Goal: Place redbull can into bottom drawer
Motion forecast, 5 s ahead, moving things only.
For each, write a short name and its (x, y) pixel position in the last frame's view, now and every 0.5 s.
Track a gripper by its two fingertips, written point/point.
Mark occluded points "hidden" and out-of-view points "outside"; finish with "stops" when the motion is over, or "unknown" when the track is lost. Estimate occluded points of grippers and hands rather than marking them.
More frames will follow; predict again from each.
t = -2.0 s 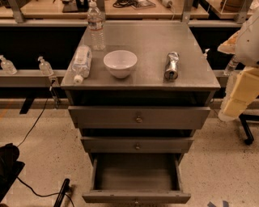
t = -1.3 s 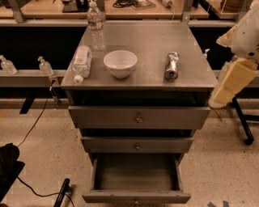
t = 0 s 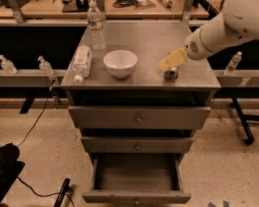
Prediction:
silver redbull can: (172, 66) (172, 66) (172, 67) (171, 63) (168, 61) (178, 53) (197, 55) (193, 58) (201, 76) (197, 92) (191, 105)
robot gripper with yellow fingers: (158, 69)/(190, 51) (157, 70)/(186, 56) (155, 71)/(183, 62) (161, 69)/(173, 61) (161, 65)/(168, 57) (174, 59)/(179, 47) (195, 62)/(195, 44) (192, 66)/(191, 46) (200, 87)/(199, 65) (196, 101)/(195, 82) (189, 114)/(189, 96)

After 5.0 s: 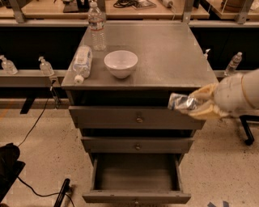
silver redbull can: (191, 105) (179, 131) (176, 138) (173, 146) (169, 155) (165, 160) (164, 163) (162, 170) (161, 175) (159, 175) (156, 179)
robot gripper with yellow fingers: (189, 114)/(189, 96) (178, 140)/(179, 123) (175, 147)/(176, 130) (172, 154)/(173, 139) (168, 163)/(169, 148) (165, 168)/(165, 154) (164, 169)/(164, 156) (163, 176)/(162, 164) (162, 181)/(161, 169) (160, 181)/(159, 170) (160, 186)/(158, 165)

